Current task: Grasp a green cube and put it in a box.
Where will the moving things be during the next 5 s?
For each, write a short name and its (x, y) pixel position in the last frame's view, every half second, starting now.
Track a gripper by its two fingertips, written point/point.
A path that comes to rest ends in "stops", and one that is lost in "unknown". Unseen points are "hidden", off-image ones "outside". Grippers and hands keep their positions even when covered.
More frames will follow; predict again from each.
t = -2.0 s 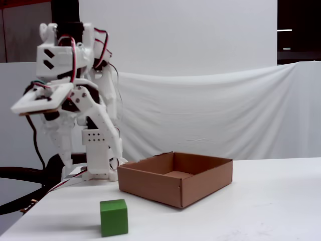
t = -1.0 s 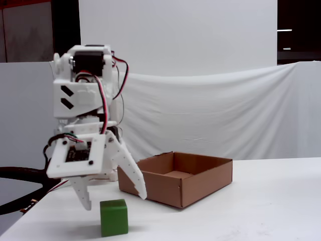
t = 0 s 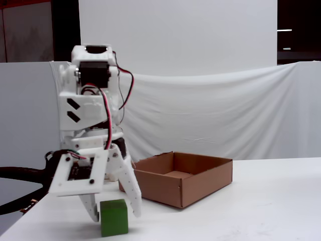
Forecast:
green cube: (114, 218) (114, 218) (113, 217) (120, 186) (140, 159) (156, 166) (172, 173) (178, 177) (177, 179) stops
white robot gripper: (97, 221)/(138, 217) (98, 221)/(132, 219) (98, 221)/(129, 221) (106, 191)/(137, 190) (127, 162)/(155, 161) (144, 169)/(170, 168) (161, 176)/(185, 175) (167, 179)/(194, 178) (165, 180)/(199, 177) (158, 176)/(196, 172) (132, 160)/(163, 155)

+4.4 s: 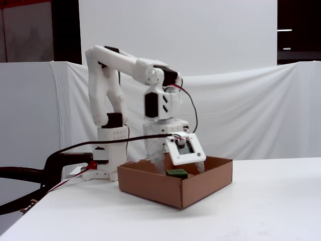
white robot gripper: (164, 180)/(203, 176) (138, 163)/(170, 158) (112, 146)/(137, 141) (86, 130)/(103, 124) (84, 171)/(94, 172) (86, 186)/(99, 185) (87, 186)/(99, 185) (88, 187)/(100, 185) (89, 187)/(102, 185) (89, 187)/(108, 185) (89, 187)/(114, 184)

